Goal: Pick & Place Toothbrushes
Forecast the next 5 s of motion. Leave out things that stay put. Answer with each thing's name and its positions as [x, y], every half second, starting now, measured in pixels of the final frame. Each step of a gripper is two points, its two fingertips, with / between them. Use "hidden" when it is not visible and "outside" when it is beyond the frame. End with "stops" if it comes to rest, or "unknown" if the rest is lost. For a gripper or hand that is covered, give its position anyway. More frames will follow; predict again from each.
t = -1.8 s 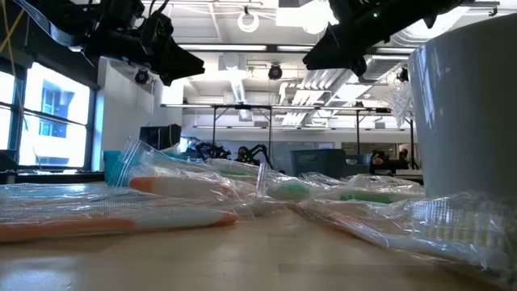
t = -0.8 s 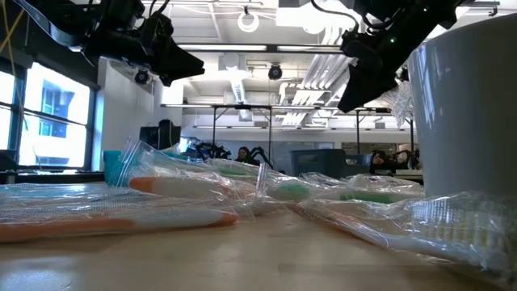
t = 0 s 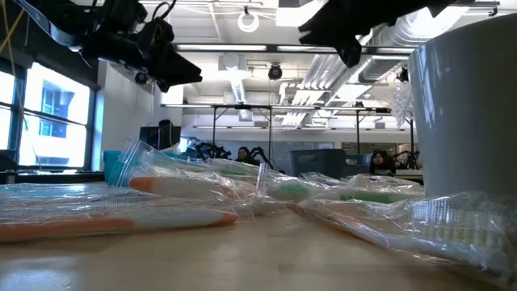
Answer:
wrapped green and white toothbrush: [283, 178] [283, 178] [283, 178] [283, 178] [283, 178] [283, 178] [283, 179] [283, 179] [283, 180] [280, 179] [281, 147]
robot's right gripper: [299, 30]/[299, 40] [287, 21]/[289, 30] [280, 116]/[281, 124] [305, 169]/[307, 176] [314, 181]/[315, 185] [306, 182]/[308, 187] [308, 184]/[310, 188] [311, 184]/[313, 190] [306, 198]/[308, 200] [307, 198]/[308, 199] [302, 170]/[302, 171]

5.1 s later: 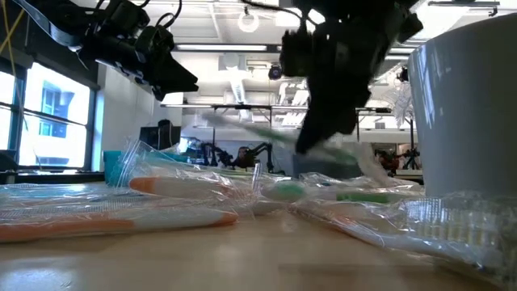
wrapped green and white toothbrush: [281, 139] [295, 49] [327, 46] [324, 50] [298, 58] [291, 65] [291, 54] stops
robot's left gripper: [198, 89]/[197, 81] [197, 89]/[197, 81] [197, 91]/[197, 84] [197, 92]/[197, 86] [197, 93]/[197, 87] [211, 62]/[208, 53] [241, 53]/[239, 45] [272, 44]/[271, 34] [286, 38]/[286, 28] [286, 36]/[286, 30] [286, 34]/[286, 33]
robot's right gripper: [299, 148]/[299, 149] [309, 62]/[309, 63] [348, 45]/[348, 46] [326, 64]/[326, 66] [299, 76]/[299, 77] [292, 81]/[292, 81] [290, 71]/[290, 72] stops

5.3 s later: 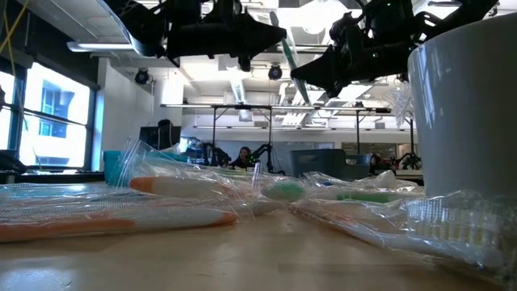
wrapped green and white toothbrush: [290, 57] [289, 59] [263, 62] [228, 76] [181, 108] [165, 129] [162, 147] [162, 154] [162, 157] hidden hidden
robot's left gripper: [286, 36]/[286, 35] [286, 39]/[285, 38] [274, 41]/[274, 40] [226, 52]/[227, 51] [189, 90]/[189, 89] [173, 112]/[174, 112] [173, 135]/[174, 135] [174, 136]/[175, 135] [167, 138]/[177, 135] [179, 131]/[187, 128] [191, 122]/[193, 120]
robot's right gripper: [290, 75]/[290, 76] [290, 73]/[290, 79] [314, 63]/[310, 73] [322, 64]/[318, 75] [321, 71]/[319, 80] [321, 71]/[319, 80] [320, 73]/[320, 82] [322, 78]/[322, 86] stops

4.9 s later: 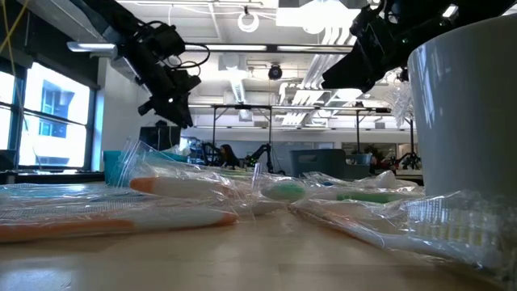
robot's left gripper: [187, 126]/[191, 125] [189, 109]/[189, 109] [183, 92]/[183, 92] [172, 83]/[172, 83] [167, 78]/[167, 78] [166, 81]/[166, 81] [161, 90]/[161, 90] stops
robot's right gripper: [322, 78]/[322, 86] [322, 78]/[322, 86] [322, 78]/[322, 86] [322, 78]/[322, 86] [322, 78]/[322, 86] [321, 76]/[322, 87] [319, 71]/[320, 83] [314, 59]/[318, 70] [314, 33]/[316, 38] [323, 63]/[325, 65] [360, 108]/[361, 110]

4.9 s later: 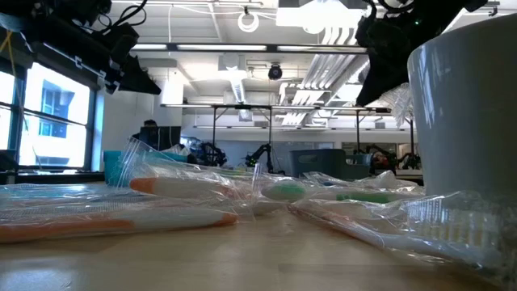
wrapped red and white toothbrush: hidden hidden hidden hidden [394, 188] [394, 189] [386, 177] [375, 162] [337, 113] [300, 65] [341, 55]
robot's right gripper: [358, 104]/[360, 106] [364, 140]/[364, 140] [375, 168]/[372, 167] [370, 197]/[366, 192] [370, 197]/[366, 192] [371, 197]/[370, 196] [370, 196]/[370, 196] [345, 162]/[345, 162] [300, 101]/[300, 101] [277, 53]/[277, 53] [332, 36]/[332, 36]

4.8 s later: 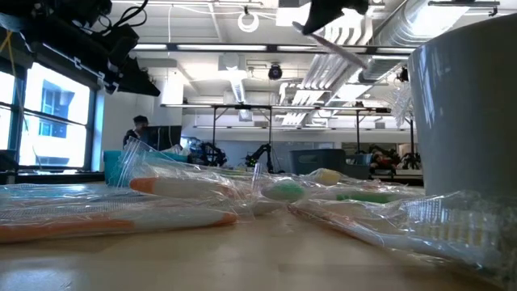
wrapped red and white toothbrush: [330, 45] [358, 68] [351, 85] [330, 94] [331, 100] [333, 105] [327, 124] [324, 138] [325, 143] [328, 145] [337, 144]
robot's right gripper: [307, 35]/[307, 35] [350, 54]/[350, 54] [333, 76]/[333, 76] [315, 75]/[315, 75] [323, 78]/[323, 78] [334, 84]/[334, 85] [325, 106]/[325, 106] [323, 120]/[324, 120] [321, 121]/[327, 126] [326, 115]/[336, 119] [332, 104]/[340, 106]

